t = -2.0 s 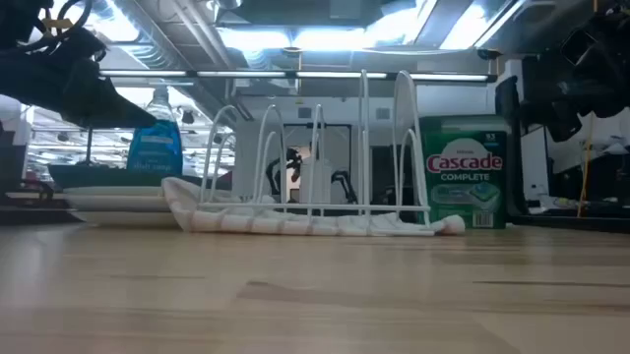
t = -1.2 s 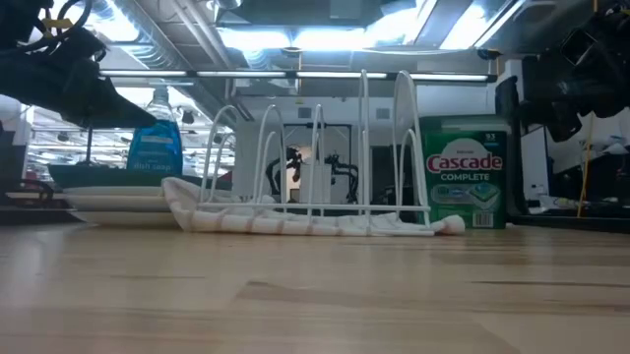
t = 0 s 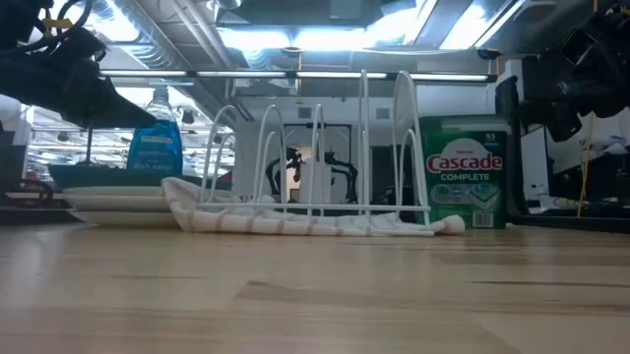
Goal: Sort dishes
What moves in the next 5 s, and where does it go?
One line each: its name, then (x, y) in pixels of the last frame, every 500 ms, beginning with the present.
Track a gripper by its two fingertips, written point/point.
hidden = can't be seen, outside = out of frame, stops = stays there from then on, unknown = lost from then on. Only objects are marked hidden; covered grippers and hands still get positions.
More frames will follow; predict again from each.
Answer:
green plate: (128, 179) (128, 179) (128, 179) (128, 179) (128, 179) (128, 179) (128, 179) (128, 179) (128, 179) (128, 175) (126, 153)
robot's left gripper: (152, 126)/(155, 123) (152, 126)/(155, 123) (152, 126)/(155, 123) (152, 125)/(155, 122) (160, 101)/(163, 88) (165, 126)/(162, 108) (168, 145)/(161, 137) (162, 165)/(157, 164) (133, 185)/(128, 186) (130, 186)/(129, 186) (146, 158)/(146, 158)

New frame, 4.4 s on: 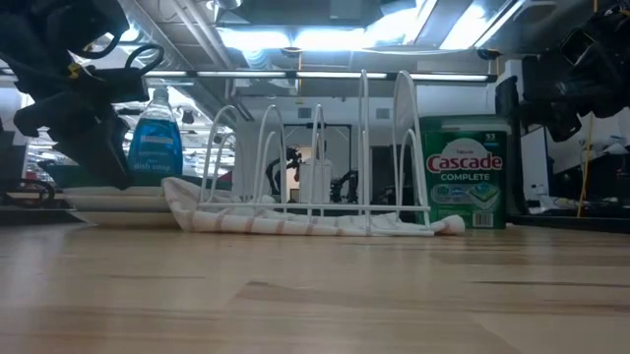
green plate: (128, 179) (126, 157) (125, 135) (139, 94) (196, 43) (277, 16) (372, 8) (375, 48) (380, 108) (383, 143) (394, 143)
robot's left gripper: (131, 186)/(128, 187) (141, 172)/(141, 172) (145, 110)/(145, 110) (170, 37)/(170, 37) outside outside outside outside (371, 27)/(371, 27) (371, 62)/(373, 56) (378, 61)/(386, 40)

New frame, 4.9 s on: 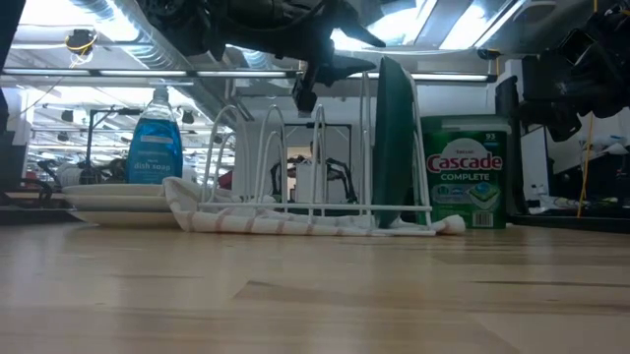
robot's left gripper: (374, 63)/(382, 44) (384, 48)/(392, 27) (346, 10)/outside (181, 95)/(182, 82) (139, 155)/(139, 157) (119, 177)/(122, 184) (120, 180)/(123, 189) (130, 180)/(129, 189) (147, 192)/(146, 202) (143, 204)/(142, 207) (153, 197)/(153, 198)

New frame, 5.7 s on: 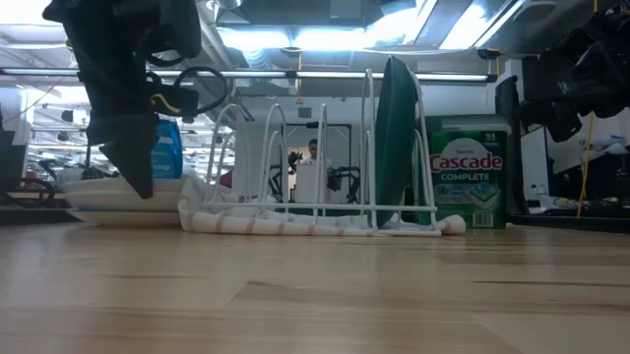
white plate: (132, 191) (119, 182) (108, 168) (114, 155) (119, 141) (120, 122) (126, 92) (173, 44) (216, 20) (284, 20) (321, 37)
white plate: (130, 202) (113, 198) (100, 198) stops
white plate: (130, 218) (118, 218) (102, 218) stops
robot's left gripper: (144, 197)/(144, 197) (140, 181)/(141, 181) (143, 154)/(143, 154) (163, 120)/(163, 120) (169, 96)/(169, 96) (165, 65)/(165, 65) (155, 28)/(155, 27) outside outside outside outside

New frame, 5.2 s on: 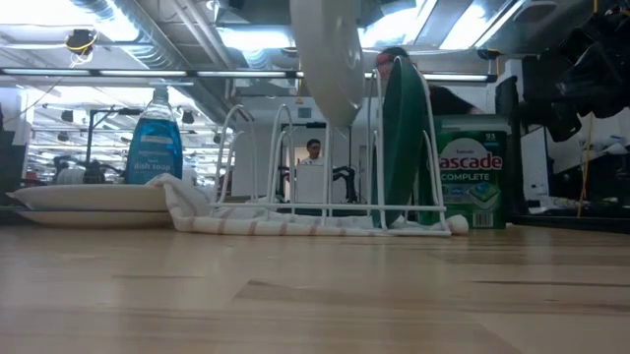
white plate: (328, 47) (334, 89) (339, 132) (345, 149) (350, 149) stops
robot's left gripper: outside (337, 40)/(337, 40) (344, 76)/(344, 76) (342, 78)/(347, 73) (340, 79)/(349, 70) (334, 61)/(342, 54) (231, 48)/(234, 38) (129, 106)/(130, 100) (90, 149)/(90, 149) (92, 165)/(93, 166) (83, 170)/(83, 173)

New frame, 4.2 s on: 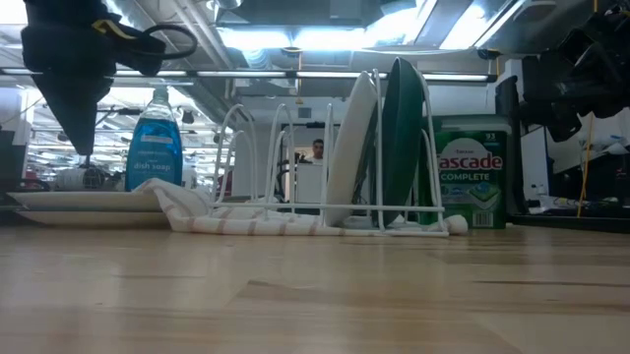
white plate: (94, 202) (94, 202) (94, 202) (94, 202) (94, 202) (94, 202) (94, 202) (94, 202) (94, 202) (93, 198) (89, 181)
robot's left gripper: (89, 152)/(89, 152) (87, 170)/(88, 172) (106, 172)/(108, 173) (185, 151)/(188, 146) (169, 159)/(173, 155) (122, 165)/(140, 168) (105, 176)/(121, 184) (97, 204)/(116, 214) (102, 209)/(115, 216) (106, 209)/(109, 211) (111, 172)/(112, 173)

